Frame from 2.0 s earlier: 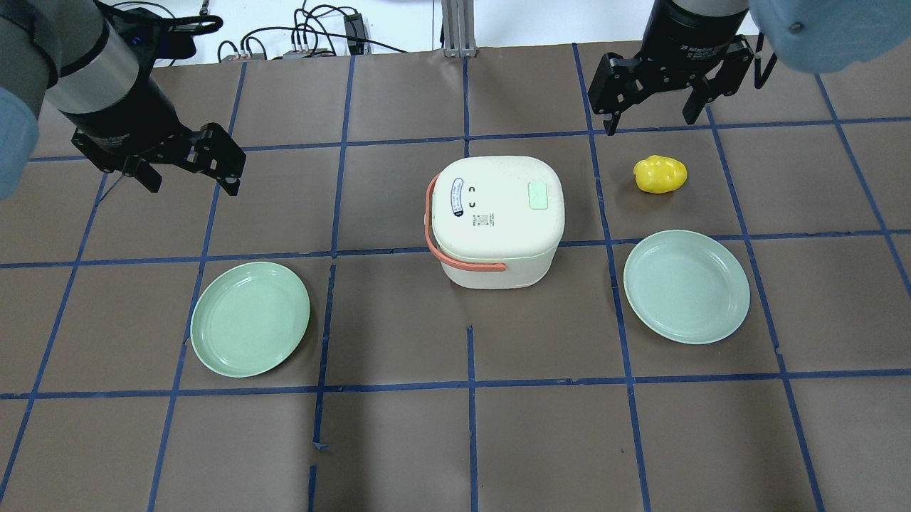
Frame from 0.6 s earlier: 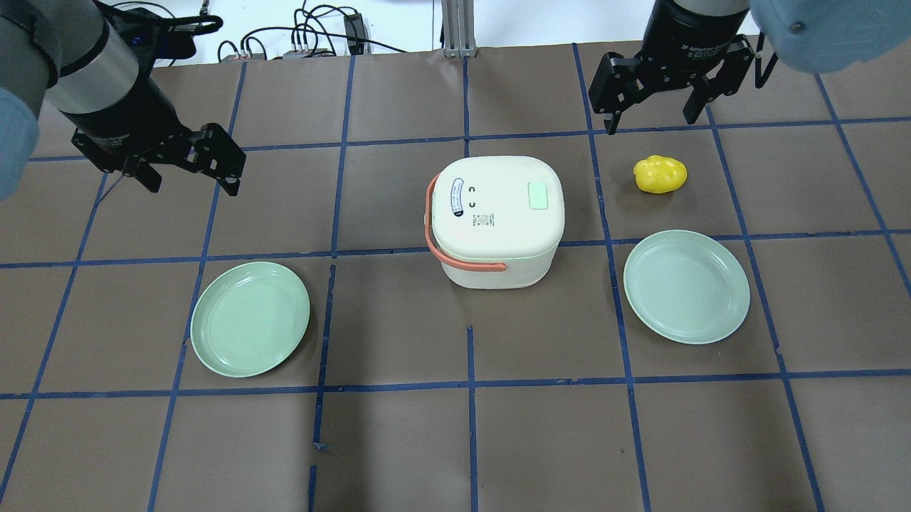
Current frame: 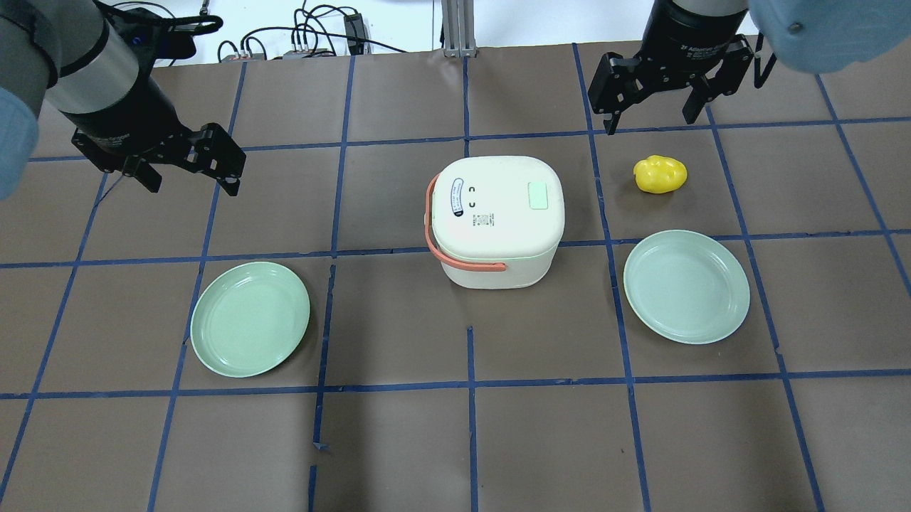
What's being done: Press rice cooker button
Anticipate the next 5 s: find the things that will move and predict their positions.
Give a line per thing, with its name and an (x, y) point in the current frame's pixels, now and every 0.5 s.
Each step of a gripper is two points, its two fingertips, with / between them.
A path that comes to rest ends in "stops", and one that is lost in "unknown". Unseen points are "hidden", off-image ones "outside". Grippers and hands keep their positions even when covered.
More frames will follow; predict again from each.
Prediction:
robot's right gripper: (611, 128)/(684, 119) (609, 128)/(683, 118) (609, 128)/(683, 119) (609, 127)/(683, 118) (609, 127)/(683, 118) (605, 120)/(681, 114) (589, 123)/(665, 119) (589, 126)/(665, 121) (562, 147)/(622, 148) (556, 170)/(565, 171) (543, 170)/(552, 171)

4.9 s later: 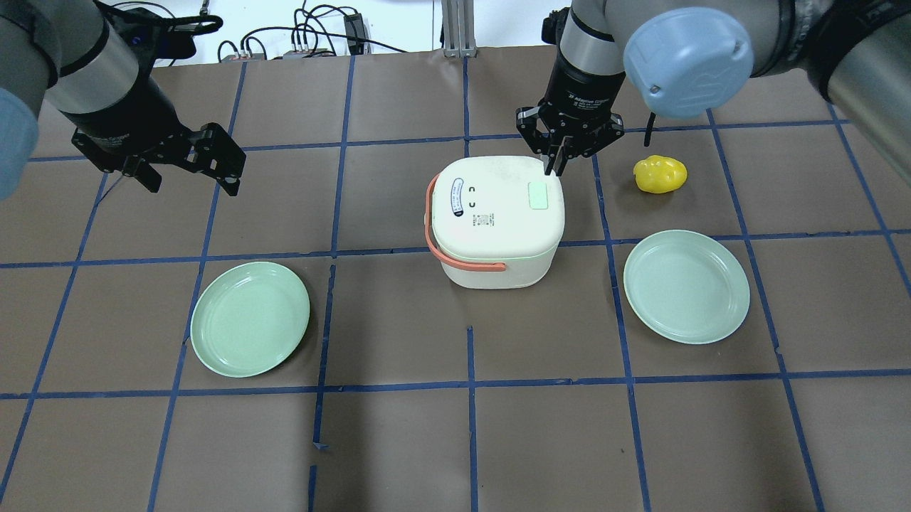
white rice cooker lid: (498, 206) (498, 206) (498, 206) (498, 206) (498, 206) (498, 206) (498, 206) (499, 206) (499, 205) (488, 192) (470, 176)
robot's right gripper: (547, 169)/(556, 170) (534, 174)/(539, 174) (535, 178)/(537, 178) (535, 183)/(538, 183) (535, 186)/(538, 186) (535, 187)/(538, 187) (535, 188)/(538, 188) (535, 191)/(538, 191) (537, 184)/(542, 185) (530, 167)/(561, 169) (538, 126)/(612, 130)

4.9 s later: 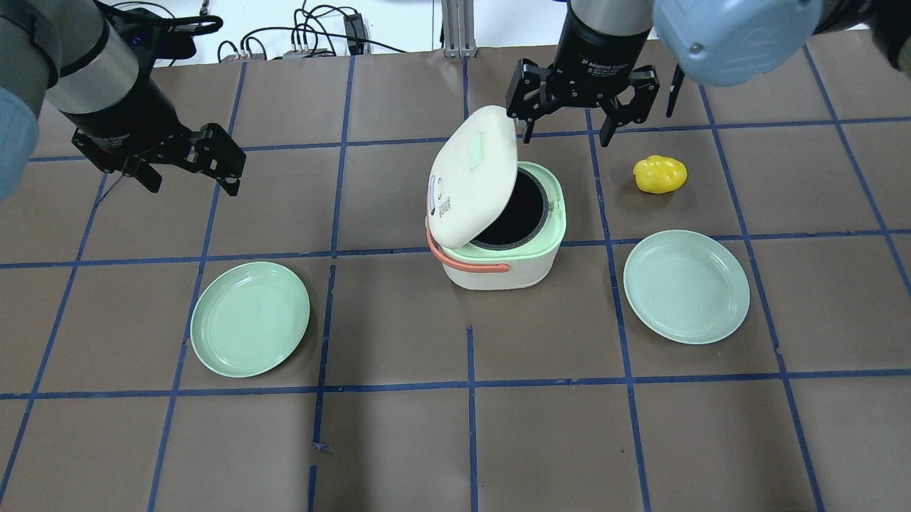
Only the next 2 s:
white rice cooker lid: (473, 176) (460, 174) (448, 172) (438, 171) (438, 171)
robot's right gripper: (528, 137)/(600, 141) (575, 103)/(656, 102) (603, 107)/(684, 99) (598, 111)/(677, 104) (597, 110)/(676, 103)

